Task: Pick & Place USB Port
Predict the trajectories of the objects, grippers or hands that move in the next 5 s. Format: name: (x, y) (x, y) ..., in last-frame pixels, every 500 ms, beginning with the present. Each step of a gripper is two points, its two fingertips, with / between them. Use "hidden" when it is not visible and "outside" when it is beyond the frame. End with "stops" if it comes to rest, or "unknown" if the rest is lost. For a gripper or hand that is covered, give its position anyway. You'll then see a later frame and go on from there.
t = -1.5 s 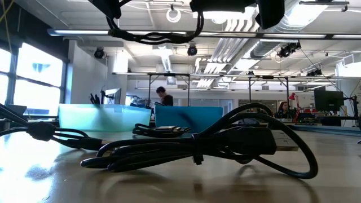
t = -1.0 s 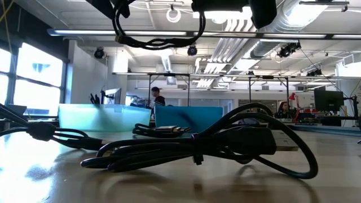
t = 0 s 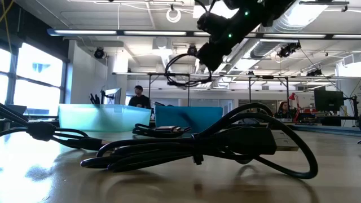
black looped USB cable: (188, 72) (187, 82) (186, 93) (184, 105) (178, 118) hidden hidden hidden hidden hidden hidden
robot's left gripper: outside/(112, 2) (119, 6)/(110, 15) (119, 6)/(110, 15) (117, 9)/(108, 17) (113, 13)/(103, 20) (98, 23)/(84, 26) (94, 53)/(79, 59) (98, 61)/(82, 67) (100, 60)/(83, 66) stops
robot's right gripper: (200, 62)/(200, 62) (198, 76)/(198, 76) (198, 89)/(198, 89) (198, 90)/(199, 90) (193, 83)/(194, 83) (195, 43)/(192, 47) (316, 69)/(309, 76) outside outside outside outside

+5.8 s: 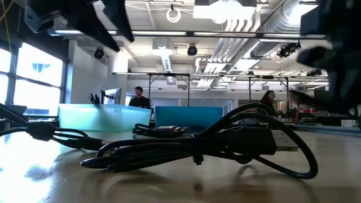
black bundled USB cable: (323, 104) hidden hidden hidden hidden hidden hidden hidden (136, 33) (123, 68) hidden
robot's left gripper: (133, 41)/(120, 50) outside outside outside outside outside outside outside (125, 35)/(124, 37) (131, 73)/(130, 73) (121, 98)/(121, 98)
robot's right gripper: (336, 115)/(334, 115) outside outside outside outside outside outside outside (229, 10)/(226, 11) (228, 10)/(226, 10) (231, 12)/(229, 13)

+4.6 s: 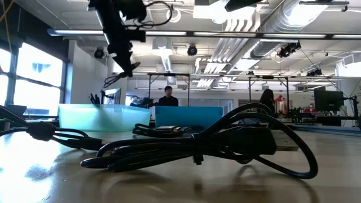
robot's left gripper: (131, 76)/(131, 77) (120, 104)/(120, 104) (121, 108)/(119, 109) (121, 68)/(115, 66) (52, 13)/outside (45, 63)/(5, 53) (35, 78)/outside (24, 97)/outside (24, 100)/outside (20, 108)/outside (14, 120)/outside
robot's right gripper: (228, 10)/(226, 10) (233, 13)/(229, 14) (234, 17)/(230, 18) (238, 32)/(234, 31) (235, 27)/(231, 27) (231, 21)/(228, 22) (235, 20)/(230, 22) (233, 16)/(228, 19) (234, 15)/(228, 18) (233, 11)/(228, 16) (235, 8)/(228, 14)

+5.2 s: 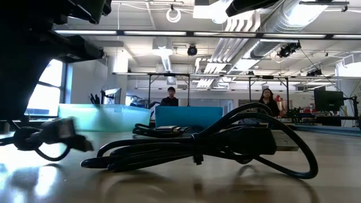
black USB cable with strap: (41, 139) (49, 136) (85, 73) (104, 61) (105, 88) (103, 106) (103, 109) hidden hidden hidden hidden
robot's left gripper: (14, 119)/(11, 119) (25, 118)/(24, 118) (75, 43)/(75, 43) (124, 50)/(124, 50) (101, 80)/(101, 80) (111, 100)/(111, 100) (114, 98)/(113, 99) (121, 88)/(117, 91) (136, 45)/(128, 46) outside (121, 59)/(97, 64)
robot's right gripper: (234, 7)/(228, 13) (234, 7)/(228, 13) (233, 8)/(227, 13) (233, 11)/(227, 15) (242, 25)/(236, 29) (242, 26)/(236, 30) (242, 27)/(237, 30) (243, 29)/(238, 32) (241, 31)/(237, 33) (244, 33)/(239, 35) (245, 34)/(240, 36)

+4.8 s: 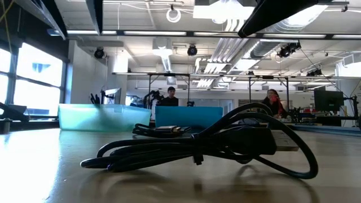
black coiled USB cable: (161, 131) (161, 131) (161, 131) (159, 131) (156, 131) (162, 108) (182, 50) (189, 13) (188, 3) (184, 4) (187, 2)
robot's left gripper: (101, 36)/(71, 40) (140, 86)/(121, 88) (157, 103)/(138, 106) (150, 119)/(131, 123) (147, 131)/(130, 137) (141, 136)/(140, 136) (157, 81)/(156, 81) (178, 2)/(178, 3) (172, 8)/(171, 9) outside outside
robot's right gripper: (244, 33)/(240, 36) (256, 43)/(251, 45) (271, 44)/(264, 45) (270, 44)/(264, 45) (270, 44)/(264, 45) (269, 43)/(263, 44) outside outside outside outside outside

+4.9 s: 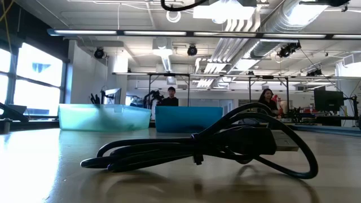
black coiled USB cable: (185, 1) (195, 6) (188, 41) (187, 66) (188, 82) hidden hidden hidden hidden hidden hidden
robot's right gripper: outside outside (201, 37)/(201, 36) (197, 72)/(197, 72) (194, 74)/(194, 74) (189, 84)/(191, 86) (201, 38)/(201, 45) outside outside outside outside

